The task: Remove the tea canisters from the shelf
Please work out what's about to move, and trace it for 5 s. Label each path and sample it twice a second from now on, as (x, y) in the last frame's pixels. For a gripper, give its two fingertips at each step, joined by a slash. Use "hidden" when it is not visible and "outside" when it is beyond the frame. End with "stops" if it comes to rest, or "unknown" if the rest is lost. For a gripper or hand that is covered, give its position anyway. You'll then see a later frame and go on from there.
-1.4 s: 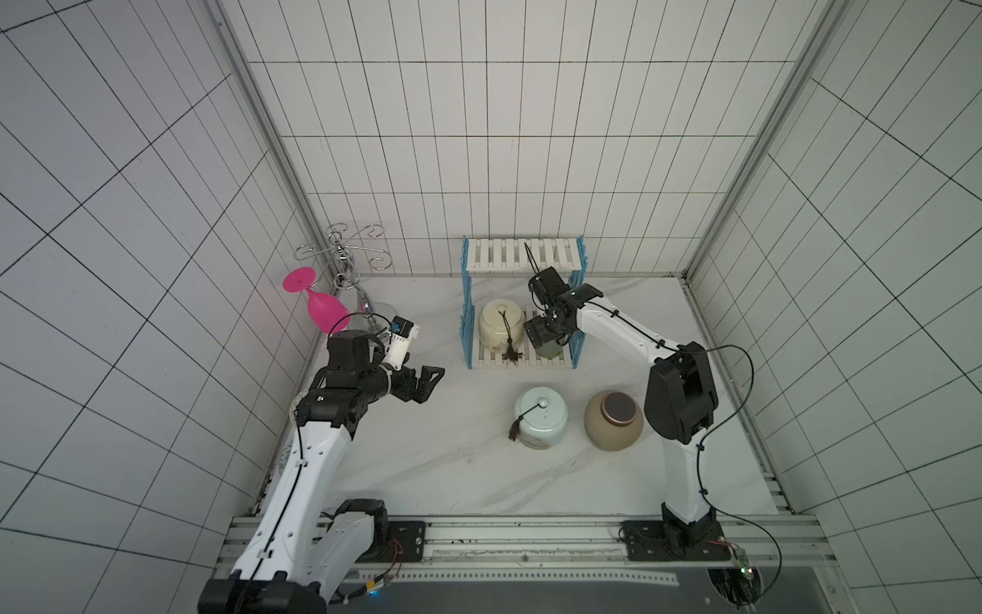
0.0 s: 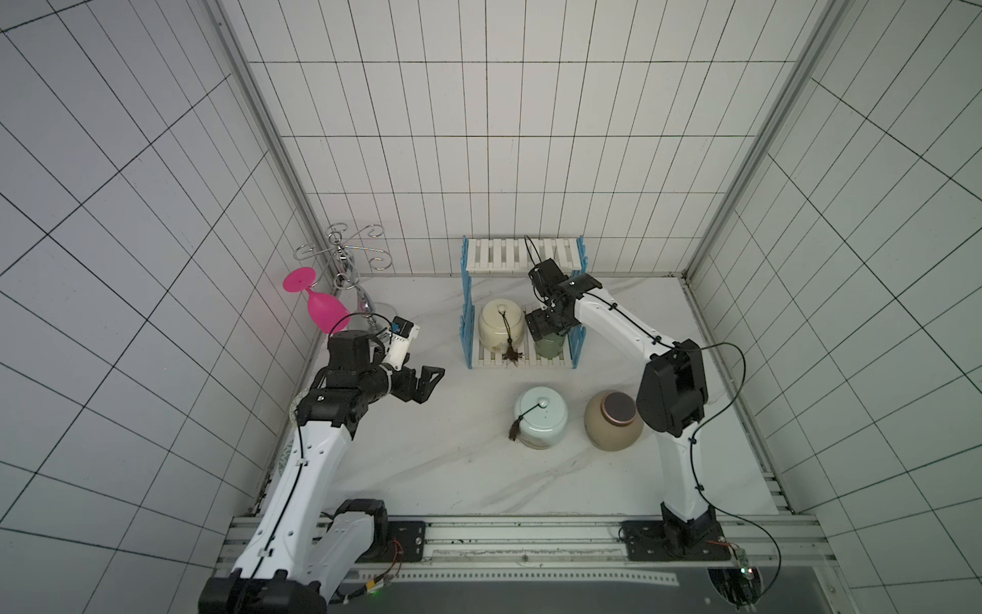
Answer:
small green tea canister: (549, 339) (548, 340) (547, 340) (546, 341) (542, 346) (537, 351) (532, 356) (505, 368) (480, 393) (465, 405) (482, 419)
robot's left gripper: (410, 356)/(443, 372) (410, 356)/(443, 371) (410, 356)/(443, 371) (410, 356)/(442, 371) (410, 356)/(442, 371) (410, 355)/(442, 371) (408, 355)/(440, 370) (392, 351)/(428, 362) (366, 347)/(407, 350) (350, 345)/(393, 344) (350, 345)/(394, 344)
robot's right gripper: (537, 331)/(567, 319) (536, 335)/(566, 324) (534, 335)/(564, 325) (535, 334)/(562, 326) (535, 338)/(562, 328) (534, 337)/(563, 326) (520, 351)/(548, 336) (492, 365)/(520, 346) (468, 391)/(494, 369) (452, 404)/(477, 381) (467, 421)/(490, 397)

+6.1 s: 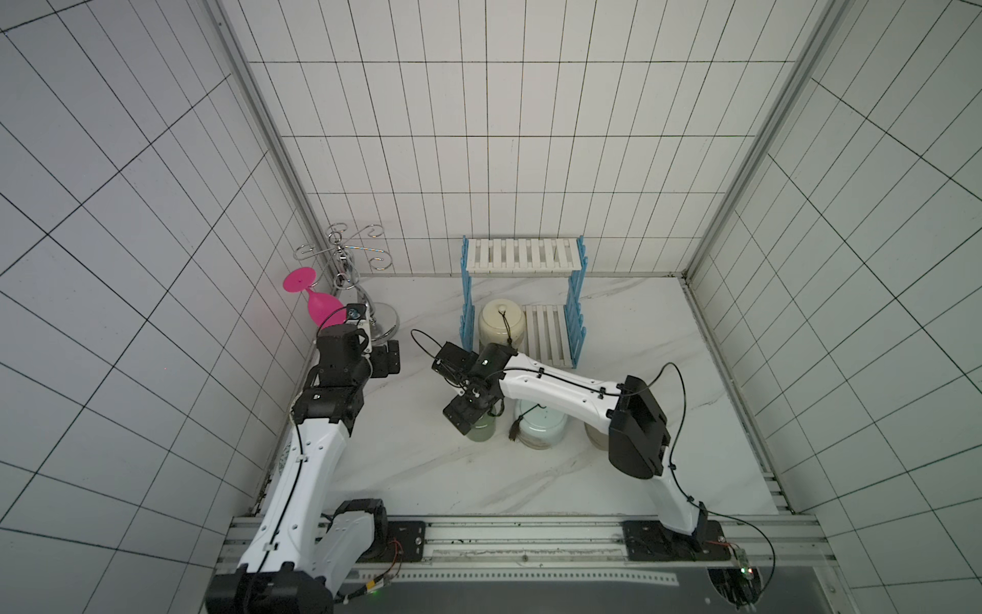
robot's left gripper: (350, 345)/(393, 344) (372, 334)/(413, 338) (414, 313)/(449, 323) (462, 305)/(493, 320) (492, 306)/(520, 322) (495, 303)/(515, 314) (497, 308)/(514, 317) (497, 307)/(513, 316) (495, 302)/(510, 310) (497, 297)/(510, 304) (504, 302)/(508, 304)
robot's right gripper: (459, 422)/(487, 394) (474, 389)/(506, 363) (522, 370)/(557, 349) (573, 365)/(612, 348) (603, 375)/(645, 359) (611, 372)/(654, 357) stops

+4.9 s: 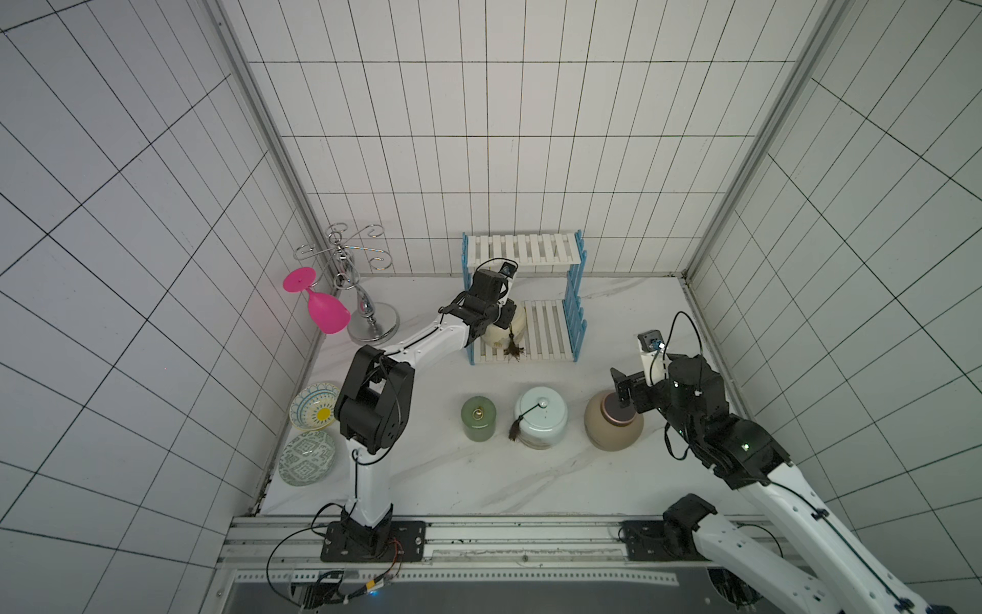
cream tea canister with tassel: (503, 324) (504, 327) (505, 330) (503, 333) (489, 337) (441, 348) (410, 391) (404, 413) stops
robot's left gripper: (502, 302)/(509, 305) (504, 303)/(509, 305) (505, 310)/(510, 312) (506, 306)/(511, 309) (493, 314)/(498, 318) (439, 316)/(443, 320) (410, 365)/(415, 368) (407, 390)/(411, 393) (407, 387)/(411, 391) (396, 391)/(412, 407) (388, 363)/(420, 388)

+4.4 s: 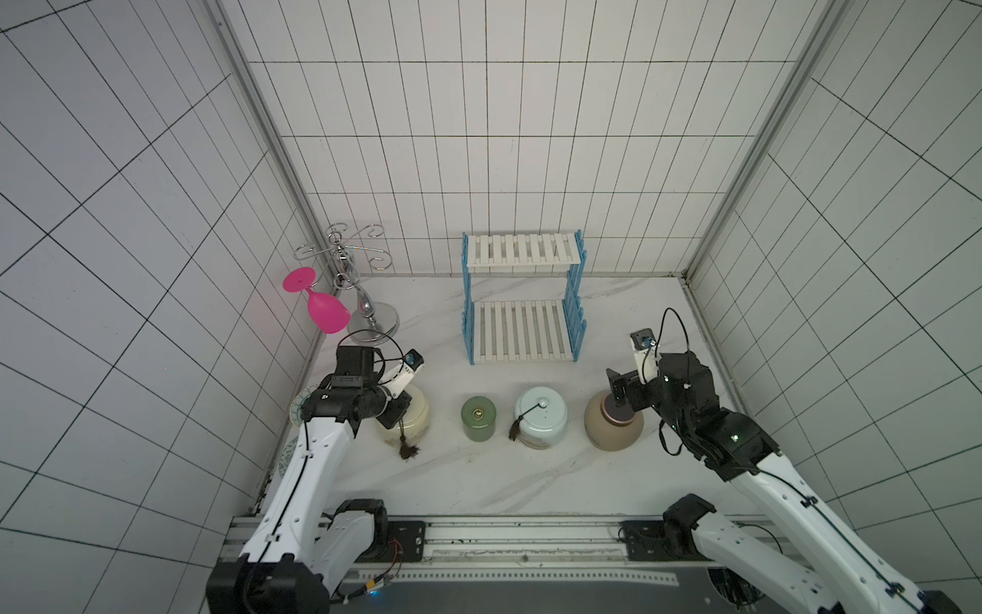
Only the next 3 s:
robot's left gripper: (402, 393)/(409, 400) (389, 372)/(418, 397) (380, 334)/(419, 347) (386, 333)/(422, 334) (390, 344)/(425, 345) (383, 343)/(418, 342) (371, 346)/(407, 340)
robot's right gripper: (609, 371)/(652, 356) (609, 371)/(652, 356) (616, 364)/(660, 353) (655, 344)/(701, 351) (664, 353)/(707, 366) (663, 350)/(703, 363) (659, 347)/(699, 359)

